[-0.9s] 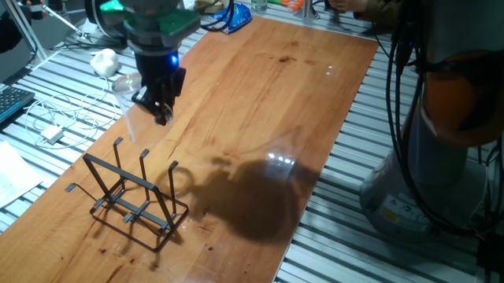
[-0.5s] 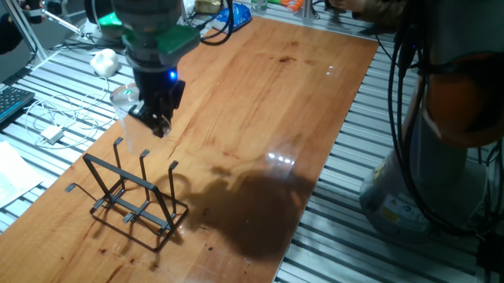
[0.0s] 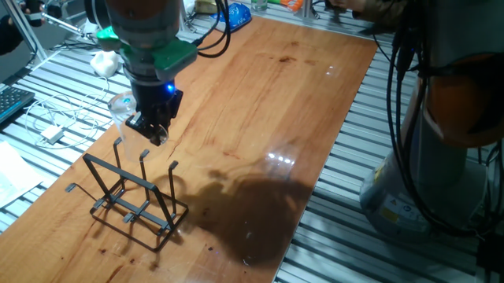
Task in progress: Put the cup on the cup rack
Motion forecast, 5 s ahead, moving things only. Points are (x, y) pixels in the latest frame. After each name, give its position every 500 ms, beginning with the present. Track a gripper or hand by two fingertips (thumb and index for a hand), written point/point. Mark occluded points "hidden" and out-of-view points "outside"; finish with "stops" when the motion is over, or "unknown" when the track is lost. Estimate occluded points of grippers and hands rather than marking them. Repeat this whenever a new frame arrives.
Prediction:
clear glass cup: (135, 126) (136, 130) (136, 133) (139, 138) (141, 141) (142, 143) (142, 145) (143, 147) stops
hand on the right: (335, 2)/(330, 4) (336, 2)/(331, 5) (337, 3)/(331, 6) (337, 3)/(332, 6) (336, 2)/(331, 4) (337, 2)/(332, 3) (337, 2)/(332, 3) (340, 7)/(335, 8) (347, 11)/(342, 14) (352, 16)/(347, 19) (351, 18)/(346, 20)
gripper: (156, 140)/(162, 135) (157, 144)/(163, 139) (158, 147)/(163, 142) (160, 151)/(165, 146) (163, 156)/(168, 150) (164, 157)/(169, 152) stops

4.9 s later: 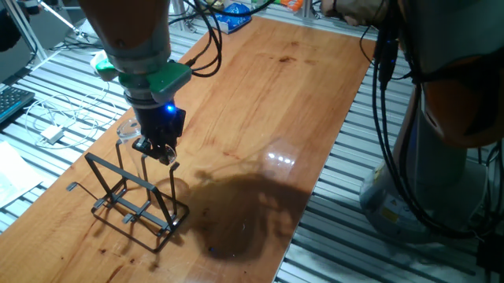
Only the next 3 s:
clear glass cup: (143, 149) (145, 155) (146, 160) (149, 165) stops
hand on the left: (328, 13)/(322, 13) (320, 17)/(317, 20) (319, 15)/(312, 20) stops
hand on the right: (351, 18)/(346, 20) outside (332, 6)/(325, 9) stops
gripper: (165, 160)/(171, 154) (165, 167)/(170, 162) (165, 177)/(171, 171) (165, 176)/(171, 171) (161, 174)/(171, 165) (161, 154)/(170, 145) (165, 125)/(167, 123)

